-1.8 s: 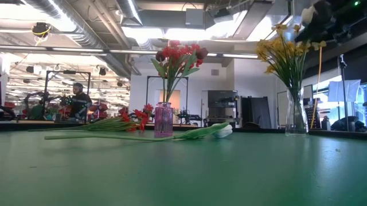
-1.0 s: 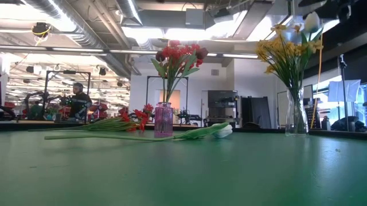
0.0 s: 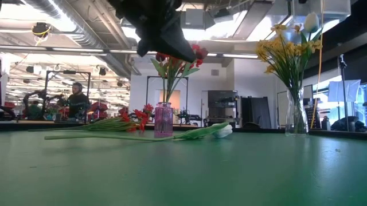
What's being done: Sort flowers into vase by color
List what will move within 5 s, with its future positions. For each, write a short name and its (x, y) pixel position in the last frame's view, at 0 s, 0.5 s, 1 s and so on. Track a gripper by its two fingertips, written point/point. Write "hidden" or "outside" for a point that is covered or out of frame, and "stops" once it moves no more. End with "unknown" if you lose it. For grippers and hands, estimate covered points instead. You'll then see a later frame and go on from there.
white tulip with green stem: (152, 135) (152, 135) (152, 135) (152, 135) (153, 135) (158, 118) (160, 60) (164, 19) (167, 14) (168, 14) (171, 16)
robot's left gripper: (195, 60)/(195, 59) (185, 69)/(186, 69) (176, 93)/(183, 92) (166, 136)/(174, 138) (166, 141)/(174, 142) (170, 139)/(170, 139) (198, 47)/(198, 47) outside outside stops
robot's right gripper: outside outside outside outside/(276, 4) outside/(279, 10) (300, 4)/(280, 27) outside/(274, 18) outside outside outside outside

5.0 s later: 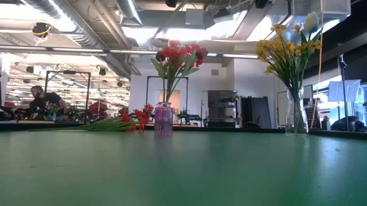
white tulip with green stem: (171, 16) (210, 14) (230, 17) (243, 18) (247, 17) (253, 16) (270, 17) (298, 21) (308, 25) (313, 30) (313, 33)
robot's left gripper: outside outside outside outside outside outside outside (200, 6)/outside stops
robot's right gripper: outside outside outside outside outside outside outside (311, 7)/(311, 7) (315, 23)/(315, 23) (314, 28)/(314, 28) (311, 36)/(311, 36)

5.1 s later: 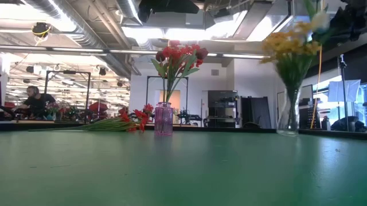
white tulip with green stem: (306, 66) (338, 88) (335, 128) stops
white tulip with green stem: (313, 33) (314, 33) (311, 33) (323, 11) (314, 59) (292, 93) (282, 136) stops
clear glass vase: (290, 112) (291, 114) (282, 126) stops
yellow flower bouquet: (293, 64) (338, 82) (337, 121) stops
robot's left gripper: (199, 9)/outside (199, 11)/(206, 1) (200, 10)/(207, 0) (211, 19)/(216, 11) (211, 26)/(216, 17) (209, 29)/(214, 21) (205, 35)/(209, 28) (206, 30)/(210, 21) (207, 25)/(210, 15) (202, 27)/(205, 17) (202, 27)/(205, 17)
robot's right gripper: (311, 36)/(311, 36) (309, 33)/(309, 33) (308, 29)/(308, 29) (304, 2)/(304, 2) (306, 45)/(306, 45) (294, 82)/(294, 84) (288, 81)/(286, 95) (286, 78)/(285, 78) (274, 101)/(275, 99) (283, 122)/(281, 119) (286, 135)/(284, 131)

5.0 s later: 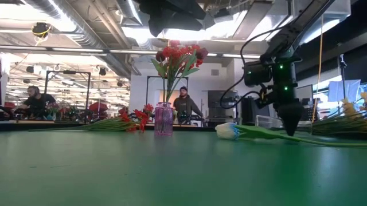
clear glass vase: (283, 126) (272, 125) (274, 125) (275, 125) (274, 125) (274, 125) (274, 125) (271, 125) (269, 125) (263, 125) (241, 112)
yellow flower bouquet: (339, 122) (337, 122) (339, 122) (339, 122) (339, 122) (339, 123) (339, 124) (335, 125) (330, 125) (323, 126) (306, 119)
robot's left gripper: (202, 27)/(205, 17) (202, 26)/(205, 17) (202, 27)/(205, 17) (200, 29)/(203, 20) (197, 32)/(200, 22) (197, 31)/(200, 22) (196, 32)/(199, 22) (195, 33)/(198, 24) (195, 34)/(198, 25) (193, 46)/(197, 39) (191, 76)/(196, 72)
robot's right gripper: (286, 135)/(284, 131) (276, 136)/(272, 131) (282, 136)/(277, 130) (278, 116)/(273, 112) (306, 103)/(298, 100) (327, 121)/(314, 114) (333, 132)/(321, 125) (320, 131)/(318, 130) (305, 131)/(305, 131) (293, 130)/(292, 130) (272, 116)/(272, 116)

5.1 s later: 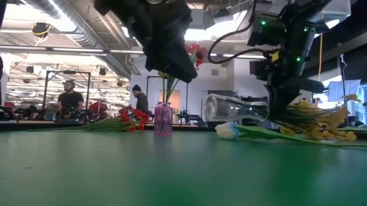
white tulip with green stem: hidden hidden hidden hidden hidden hidden hidden hidden (329, 110) (325, 75) (315, 62)
clear glass vase: (236, 109) (231, 122) (230, 125) stops
yellow flower bouquet: (303, 118) (307, 124) stops
robot's right gripper: (270, 115)/(269, 114) (270, 128)/(267, 126) (287, 116)/(274, 111) (286, 85)/(279, 83) (308, 111)/(304, 108) (316, 125)/(313, 121) (317, 129)/(315, 127) (318, 126)/(318, 126) (307, 105)/(307, 105) (298, 70)/(298, 70) (316, 59)/(316, 59)

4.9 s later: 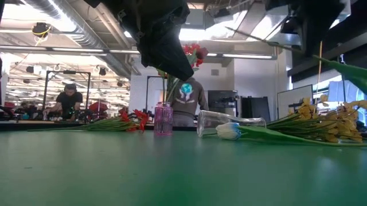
white tulip with green stem: (318, 59) (310, 90) (309, 126) (307, 135) (304, 143) (315, 155) (326, 162) stops
white tulip with green stem: (283, 136) (283, 136) (283, 136) (283, 136) (283, 136) (293, 139) (298, 141) stops
yellow flower bouquet: (310, 124) (310, 124) (310, 124) (310, 124) (310, 124) (310, 124) (310, 124) (310, 124) (313, 124) (316, 124) (320, 124)
robot's left gripper: (188, 78)/(192, 75) (193, 74)/(197, 70) (193, 74)/(197, 70) (195, 73)/(199, 69) (195, 72)/(199, 69) (195, 72)/(199, 68) (204, 64)/(209, 61) (207, 69)/(214, 65) (209, 90)/(217, 88) (210, 89)/(218, 87) (209, 69)/(217, 66)
robot's right gripper: (307, 57)/(307, 57) (344, 101)/(344, 101) (352, 125)/(340, 126) (295, 122)/(288, 118) (294, 146)/(293, 146) (343, 150)/(342, 150) (328, 111)/(327, 111) (294, 55)/(293, 55) (298, 71)/(298, 71) (257, 101)/(257, 101) (247, 123)/(247, 123)

